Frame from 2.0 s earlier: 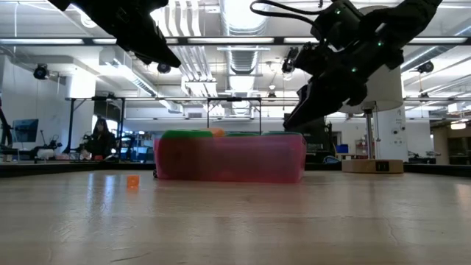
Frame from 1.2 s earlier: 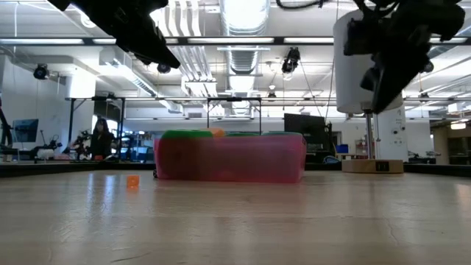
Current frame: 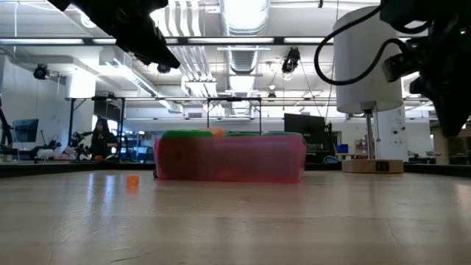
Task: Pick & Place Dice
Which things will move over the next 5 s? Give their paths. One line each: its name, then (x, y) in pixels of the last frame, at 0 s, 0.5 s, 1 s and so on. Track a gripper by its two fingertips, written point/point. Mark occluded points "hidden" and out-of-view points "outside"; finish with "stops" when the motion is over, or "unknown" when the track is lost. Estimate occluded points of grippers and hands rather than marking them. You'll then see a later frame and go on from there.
robot's left gripper: (178, 66)/(178, 66) (175, 69)/(175, 69) (163, 73)/(162, 72) (162, 95)/(155, 89) (156, 122)/(145, 119) (138, 152)/(129, 150) (124, 143)/(117, 139) (125, 143)/(121, 139) (133, 163)/(129, 163) (135, 165)/(133, 165) (140, 169)/(139, 169)
robot's right gripper: (454, 136)/(452, 136) (420, 136)/(418, 137) (419, 136)/(417, 136) (419, 136)/(417, 136) (417, 135)/(415, 136) (416, 135)/(415, 136) (413, 135)/(411, 135) stops

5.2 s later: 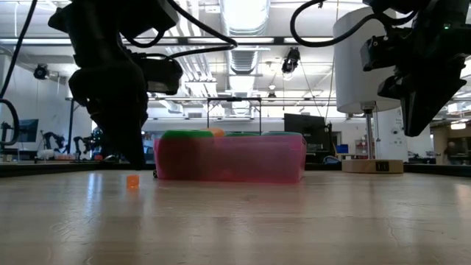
orange die: (132, 181) (132, 181) (132, 181) (132, 181) (132, 181) (140, 167) (148, 140) (187, 106) (215, 107) (222, 110) (219, 117)
robot's left gripper: (141, 168)/(141, 169) (135, 182)/(134, 184) (132, 183)/(131, 185) (131, 184)/(130, 185) (130, 185)/(130, 185) (139, 171)/(138, 172) (148, 145)/(147, 145) (183, 110)/(182, 109) (214, 108)/(214, 108) (221, 110)/(222, 110) (220, 122)/(220, 122)

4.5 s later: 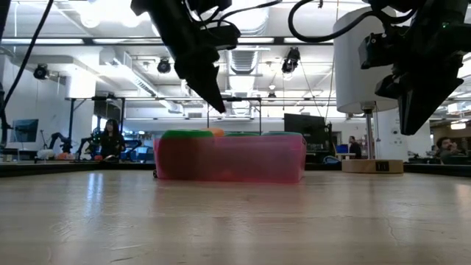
orange die: (222, 110) (219, 117) (218, 122) hidden hidden hidden hidden hidden hidden hidden hidden
pink plastic bin with colored cups: (230, 157) (230, 157) (230, 157) (230, 157) (230, 157) (231, 157) (236, 157) (243, 157) (250, 157) stops
robot's left gripper: (221, 110)/(222, 110) (220, 122)/(220, 122) (215, 123)/(216, 126) (209, 126)/(210, 130) (210, 121)/(211, 124) (177, 102)/(175, 103) (148, 144)/(145, 147) (168, 143)/(165, 145) (163, 148)/(159, 150) (159, 160)/(157, 162) (160, 165)/(158, 167)
robot's right gripper: (408, 134)/(406, 134) (408, 133)/(406, 134) (408, 133)/(406, 134) (407, 133)/(405, 133) (406, 133)/(404, 133) (403, 132)/(402, 132) (399, 131)/(397, 131) stops

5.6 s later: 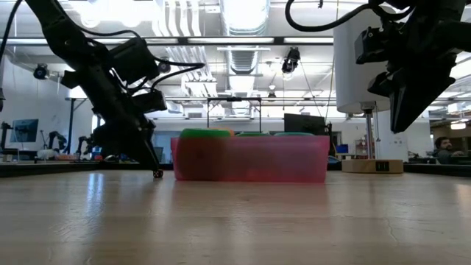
black die: (158, 174) (158, 174) (158, 174) (158, 174) (162, 174) (162, 174) (165, 161) (172, 129) (183, 103) (213, 105) (233, 112)
robot's left gripper: (158, 168)/(156, 170) (160, 167)/(158, 169) (160, 168)/(158, 170) (159, 169)/(157, 171) (164, 182)/(162, 184) (162, 179)/(160, 180) (161, 179)/(160, 180) (164, 155)/(163, 156) (186, 100)/(186, 100) (212, 82)/(211, 82) (235, 113)/(234, 113)
robot's right gripper: (398, 130)/(396, 131) (398, 130)/(396, 131) (398, 130)/(396, 131) (398, 130)/(396, 131) (398, 131)/(396, 131) (398, 131)/(396, 131) (398, 131)/(396, 131) (397, 130)/(396, 131) (397, 130)/(395, 131) (388, 129)/(386, 129) (385, 128)/(383, 129)

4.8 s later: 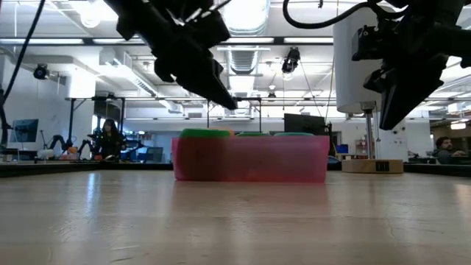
black die: (230, 105) (233, 118) (230, 123) hidden hidden hidden hidden hidden hidden hidden hidden
pink plastic bin with colored cups: (250, 157) (250, 157) (250, 157) (250, 157) (250, 157) (250, 157) (250, 157) (250, 157) (250, 157) (245, 157) (237, 158)
robot's left gripper: (233, 104)/(232, 104) (236, 119)/(234, 120) (236, 118)/(234, 121) (220, 68)/(217, 66) (212, 60)/(206, 56) (214, 57)/(209, 54) stops
robot's right gripper: (386, 129)/(384, 129) (385, 128)/(383, 128) (385, 128)/(383, 128) (410, 120)/(409, 120) (449, 130)/(449, 130) outside outside outside outside outside (447, 139)/(446, 138)

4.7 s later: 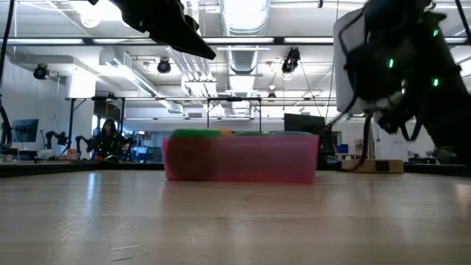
robot's right gripper: outside (441, 122)/(440, 121) (435, 100)/(433, 101) (433, 103)/(432, 103) (435, 103)/(435, 103) (454, 102)/(453, 102) outside outside outside outside outside

